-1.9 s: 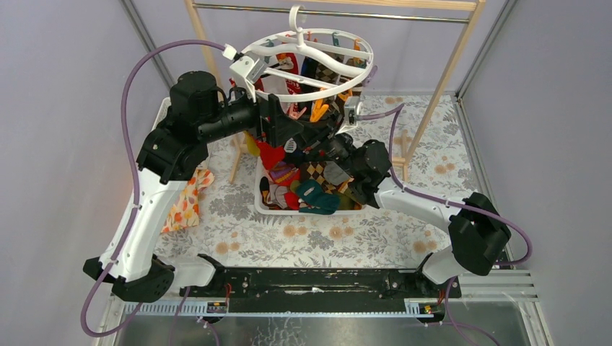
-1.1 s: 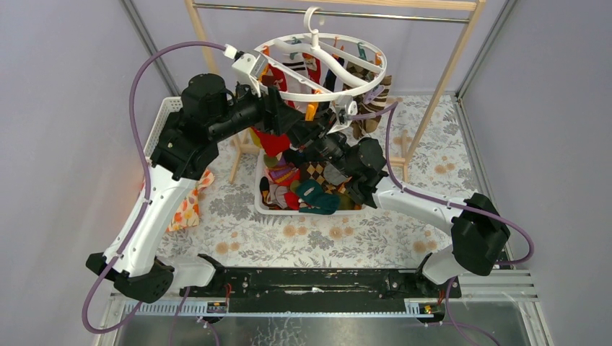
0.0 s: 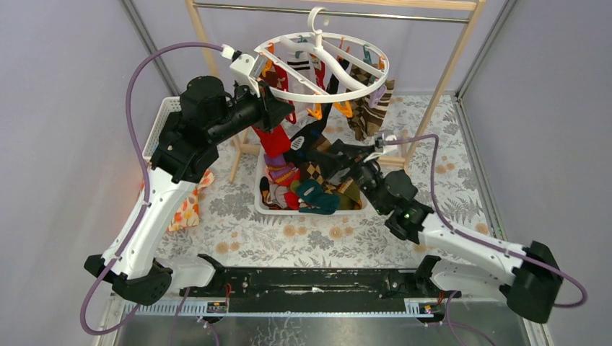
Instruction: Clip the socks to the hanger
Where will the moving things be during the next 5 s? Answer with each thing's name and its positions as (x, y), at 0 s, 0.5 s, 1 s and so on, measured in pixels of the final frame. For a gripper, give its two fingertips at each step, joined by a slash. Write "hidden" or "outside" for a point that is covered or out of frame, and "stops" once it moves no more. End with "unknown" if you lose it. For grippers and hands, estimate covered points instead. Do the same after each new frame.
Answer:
brown argyle sock: (319, 177) (319, 177) (319, 177) (319, 177) (319, 177) (319, 173) (316, 162) (309, 155) (306, 168) (308, 189) hidden
grey sock: (335, 174) hidden hidden hidden hidden hidden (330, 151) (326, 142) (323, 153) (324, 175) (326, 174)
robot's left gripper: (289, 104)/(292, 105) (278, 100)/(282, 101) (276, 99)/(280, 100) stops
robot's right gripper: (315, 151)/(338, 145) (331, 163)/(355, 161) (322, 162)/(340, 159) (316, 168)/(337, 163) (328, 187)/(347, 185) (333, 182)/(337, 182) (327, 163)/(327, 163) (320, 148)/(320, 148) (314, 162)/(316, 161) (326, 188)/(345, 179) (296, 206)/(304, 183)

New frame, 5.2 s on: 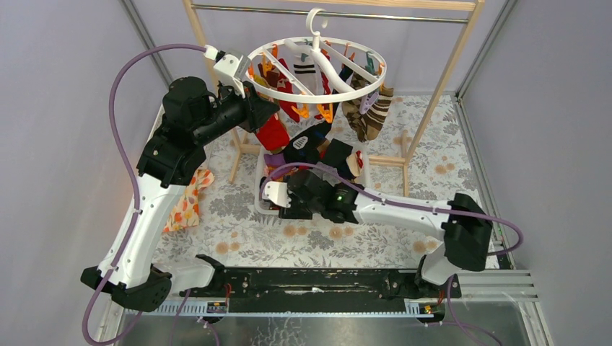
robot's left gripper: (274, 103)/(277, 105) (274, 103)/(277, 105) (273, 104)/(277, 106) (273, 104)/(277, 106) (274, 105)/(278, 107) (281, 108)/(284, 110) stops
robot's right gripper: (296, 207)/(299, 186) (297, 204)/(295, 186) (290, 185)/(290, 185) (291, 159)/(291, 159) (294, 152)/(294, 152) (298, 152)/(298, 152) (300, 144)/(300, 144) (290, 145)/(290, 145) (290, 140)/(290, 140) (288, 138)/(288, 138) (287, 136)/(287, 136)

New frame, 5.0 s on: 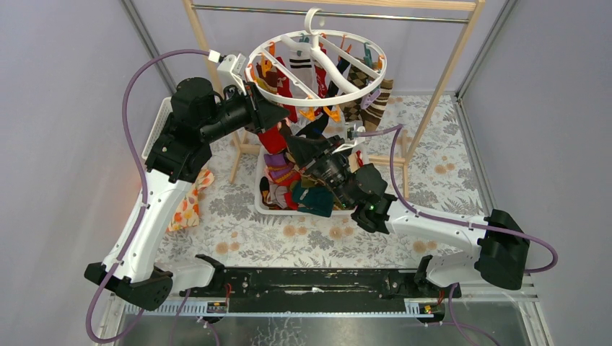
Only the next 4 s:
robot's left gripper: (284, 109)/(287, 110) (283, 108)/(287, 109) (280, 107)/(289, 109) (264, 108)/(289, 115) (208, 123)/(240, 129) (204, 166)/(231, 167) (217, 177)/(241, 178) (218, 168)/(241, 168) (221, 161)/(246, 161)
robot's right gripper: (287, 136)/(287, 136) (284, 133)/(284, 133) (284, 133)/(284, 133) (278, 137)/(296, 132) (347, 167)/(372, 167) (383, 172)/(410, 181) (413, 179)/(439, 192) (411, 178)/(438, 187) (406, 165)/(432, 172)

